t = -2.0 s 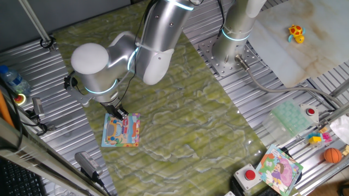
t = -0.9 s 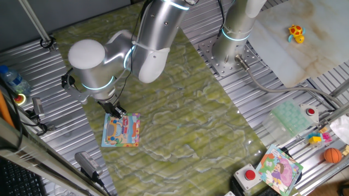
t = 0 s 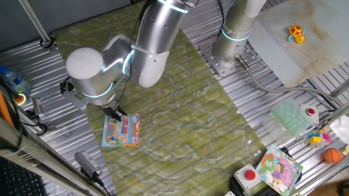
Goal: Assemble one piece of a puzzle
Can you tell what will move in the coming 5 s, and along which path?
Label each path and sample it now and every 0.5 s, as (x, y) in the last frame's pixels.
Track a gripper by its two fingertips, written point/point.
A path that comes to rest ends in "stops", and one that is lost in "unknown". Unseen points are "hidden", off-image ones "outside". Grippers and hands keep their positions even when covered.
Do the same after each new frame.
small colorful puzzle piece: (123, 119) (123, 120) (123, 120) (124, 120) (127, 121) (129, 122) stops
gripper: (117, 118)/(117, 118) (116, 117)/(116, 117) (116, 117)/(116, 117) (119, 117)/(119, 117) (124, 118)/(124, 118) (126, 121)/(126, 121) (128, 119)/(128, 119) (127, 120)/(127, 120) (128, 121)/(128, 121) (128, 120)/(128, 120) (129, 118)/(129, 118)

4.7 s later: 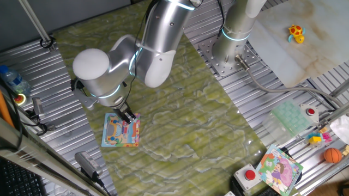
small colorful puzzle piece: (131, 122) (131, 122) (131, 122) (130, 122) (126, 123) (123, 123) stops
gripper: (128, 119)/(128, 119) (129, 118)/(129, 118) (129, 118)/(129, 118) (122, 119)/(122, 119) (117, 121)/(117, 121) stops

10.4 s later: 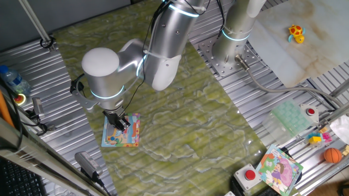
gripper: (119, 129)/(119, 129) (119, 128)/(119, 128) (120, 128)/(120, 128) (121, 127)/(121, 127) (123, 128)/(123, 128) (123, 127)/(123, 127) (123, 124)/(123, 124) (123, 124)/(123, 124) (122, 121)/(122, 121) (126, 117)/(126, 117) (127, 116)/(127, 116)

